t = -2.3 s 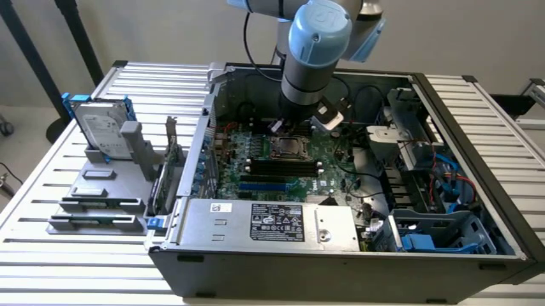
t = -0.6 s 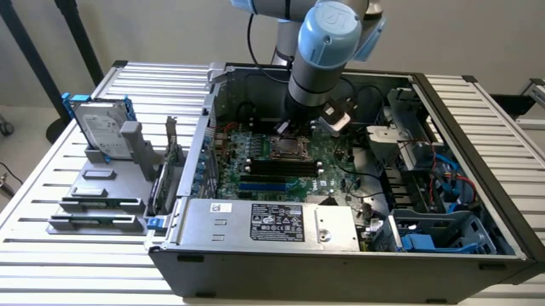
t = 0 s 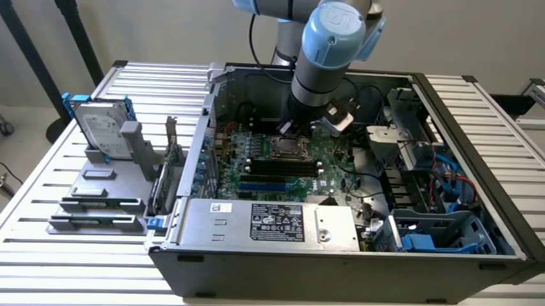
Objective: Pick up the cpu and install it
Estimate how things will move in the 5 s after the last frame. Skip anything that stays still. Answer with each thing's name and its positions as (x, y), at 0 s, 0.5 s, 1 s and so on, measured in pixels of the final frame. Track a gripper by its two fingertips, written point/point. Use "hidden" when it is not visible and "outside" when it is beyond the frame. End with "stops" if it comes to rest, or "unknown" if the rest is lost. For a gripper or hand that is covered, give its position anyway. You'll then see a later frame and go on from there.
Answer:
gripper: (295, 136)/(296, 136) (296, 136)/(296, 136) (296, 134)/(296, 134) (297, 133)/(297, 133) (298, 133)/(298, 133) (296, 136)/(296, 136) (293, 139)/(293, 139) (291, 139)/(291, 139) (286, 142)/(286, 142) (284, 145)/(285, 145) (281, 147)/(281, 147)

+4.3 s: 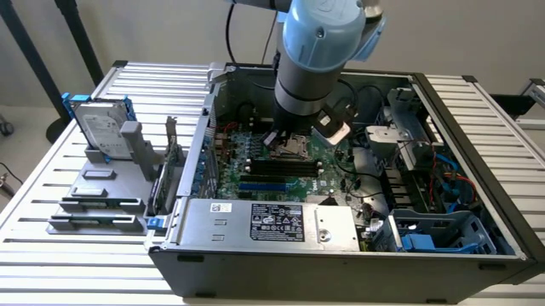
gripper: (285, 144)/(285, 144) (283, 146)/(283, 146) (277, 148)/(277, 148) (273, 148)/(273, 148) (273, 148)/(273, 148) (272, 149)/(272, 148) (270, 151)/(270, 150) (269, 152)/(269, 152) (267, 154)/(267, 154) stops

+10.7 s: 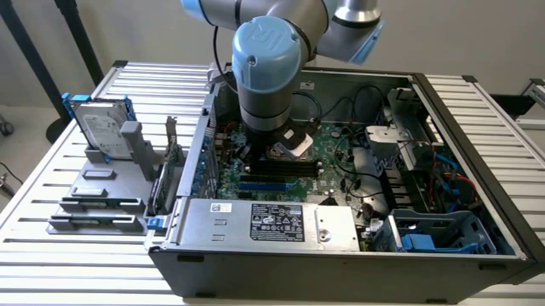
gripper: (265, 157)/(265, 157) (265, 157)/(265, 156) (265, 156)/(265, 156) (265, 158)/(265, 158) (265, 157)/(266, 157) (266, 152)/(266, 152) (266, 147)/(266, 147) (265, 142)/(265, 142) (264, 137)/(264, 137) (262, 135)/(262, 134) (261, 134)/(261, 133)

